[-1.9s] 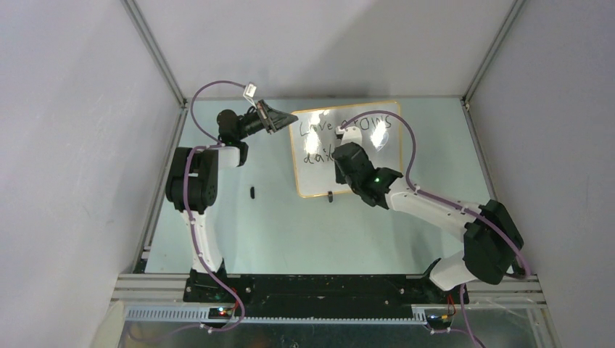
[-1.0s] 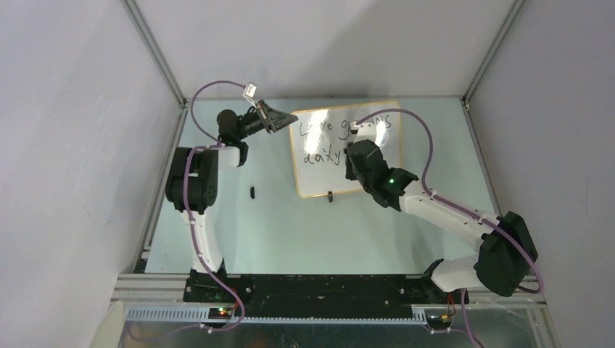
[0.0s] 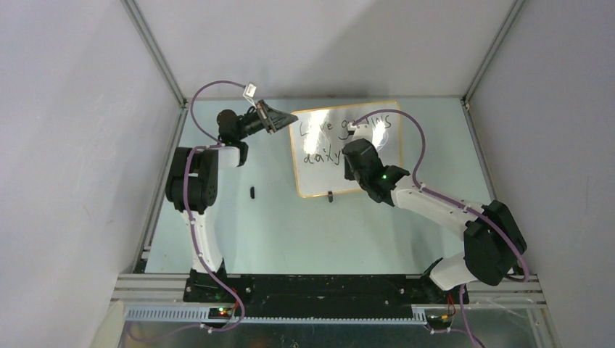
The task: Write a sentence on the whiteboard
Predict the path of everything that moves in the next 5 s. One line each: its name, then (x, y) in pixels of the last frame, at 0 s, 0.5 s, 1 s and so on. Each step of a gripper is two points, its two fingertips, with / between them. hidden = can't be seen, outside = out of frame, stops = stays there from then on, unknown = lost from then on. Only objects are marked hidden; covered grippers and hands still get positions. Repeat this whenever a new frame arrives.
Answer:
white marker pen: hidden hidden (356, 158) (363, 159) (364, 162) (365, 165) (366, 168) (366, 168) (368, 171) (357, 184) (343, 198)
black marker cap: (253, 192) (253, 192) (253, 192) (253, 192) (253, 192) (253, 192) (253, 192) (253, 192) (253, 192) (261, 191) (270, 190)
robot's left gripper: (298, 117)/(298, 117) (298, 117)/(298, 117) (296, 122)/(299, 122) (272, 130)/(279, 129) (210, 161)/(231, 145) (203, 181)/(219, 169) (235, 188)/(253, 182) (242, 189)/(257, 185) (247, 191)/(258, 188) (254, 192)/(254, 192) (265, 181)/(265, 181)
robot's right gripper: (349, 163)/(351, 163) (351, 159)/(353, 159) (355, 162)/(357, 161) (362, 157)/(364, 157) (367, 161)/(369, 161) (369, 166)/(370, 165) (367, 168)/(369, 167) (367, 168)/(369, 168) (370, 171)/(371, 170) (376, 172)/(378, 172) (356, 189)/(358, 188)

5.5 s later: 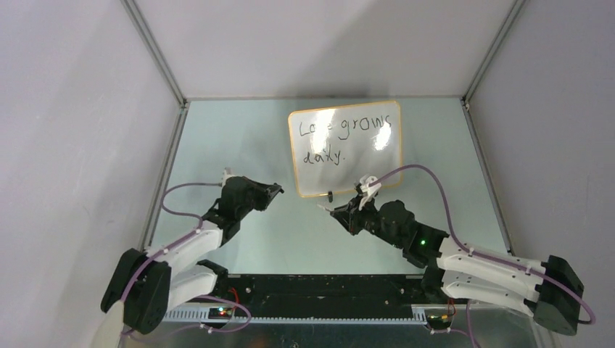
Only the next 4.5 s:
white marker pen: (331, 211) (313, 218) (304, 219) (298, 214) stops
robot's right gripper: (332, 211)/(333, 210) (313, 218)/(315, 217) (306, 219)/(307, 218) (298, 211)/(300, 210) stops

